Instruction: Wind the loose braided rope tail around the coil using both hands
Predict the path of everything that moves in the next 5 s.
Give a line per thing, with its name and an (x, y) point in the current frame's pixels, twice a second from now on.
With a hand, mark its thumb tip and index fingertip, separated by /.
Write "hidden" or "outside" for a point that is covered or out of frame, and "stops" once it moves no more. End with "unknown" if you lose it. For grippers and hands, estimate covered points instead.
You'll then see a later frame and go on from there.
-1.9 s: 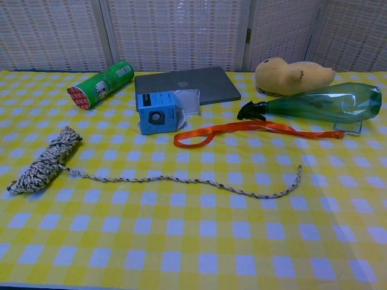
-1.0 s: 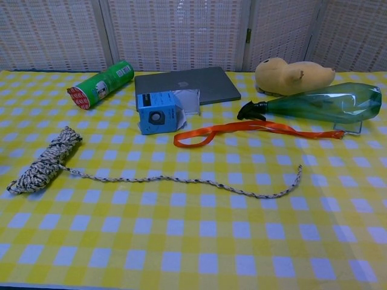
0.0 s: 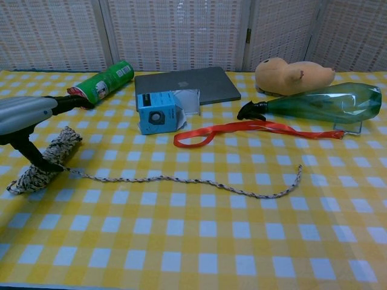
braided rope coil with tail: (51, 162) (48, 160) (40, 156) (40, 156) (41, 155) (46, 151) (60, 135) (69, 126) (72, 124) (71, 125) (67, 126)
left robot hand: (62, 169)/(93, 106) (48, 175)/(71, 117) (22, 174)/(37, 121) (27, 177)/(41, 142) (33, 169)/(40, 152) (37, 163)/(44, 148) (48, 146)/(55, 130) (57, 137)/(64, 119) (60, 136)/(68, 117) (59, 136)/(67, 118) (56, 137)/(64, 119)
right robot hand: outside outside outside outside outside outside (386, 118)/(386, 82) (359, 145)/(339, 119) (314, 172)/(289, 157) (282, 182)/(266, 173) (269, 187)/(258, 180)

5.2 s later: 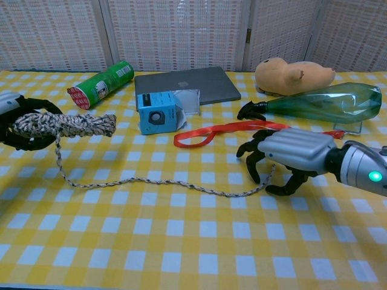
braided rope coil with tail: (66, 126) (64, 127) (64, 127) (64, 127) (67, 117) (86, 110) (122, 110) (154, 103) (149, 56) (110, 4) (88, 0)
left robot hand: (54, 138)/(63, 120) (53, 139)/(60, 121) (52, 139)/(60, 120) (53, 139)/(60, 121) (56, 129)/(63, 111) (73, 122)/(80, 101) (104, 123)/(113, 98) (129, 120)/(141, 92) (121, 77)/(133, 54) (89, 17)/(103, 10) (72, 0)/(84, 0)
right robot hand: (267, 188)/(258, 182) (265, 189)/(258, 184) (262, 187)/(257, 183) (259, 182)/(255, 181) (258, 166)/(254, 164) (242, 105)/(237, 102) (202, 35)/(197, 32) (180, 17)/(174, 13) (206, 46)/(201, 40) (225, 100)/(221, 96) (214, 141)/(210, 138)

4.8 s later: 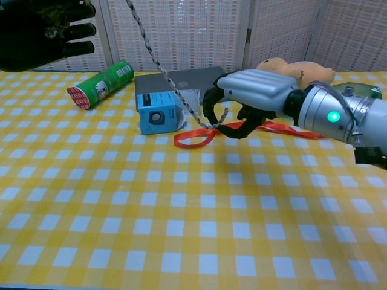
braided rope coil with tail: (94, 0) (79, 0) (70, 0) (77, 23) (95, 58) (115, 90) (129, 92) (132, 79) (121, 42) (96, 7) (81, 0)
left robot hand: (79, 0)/(90, 0) (63, 0)/(75, 0) (63, 12)/(68, 9) (68, 42)/(72, 30) (84, 75)/(85, 56) (99, 106)/(104, 81) (106, 113)/(112, 85) (105, 104)/(113, 79) (89, 69)/(105, 53) (74, 18)/(88, 14) (65, 3)/(77, 2)
right robot hand: (219, 127)/(215, 124) (207, 163)/(203, 160) (188, 185)/(183, 182) (167, 124)/(162, 121) (141, 44)/(136, 40) (135, 19)/(130, 15) (150, 33)/(146, 28) (172, 52)/(166, 46) (187, 85)/(181, 80) (190, 114)/(185, 109) (191, 129)/(186, 126)

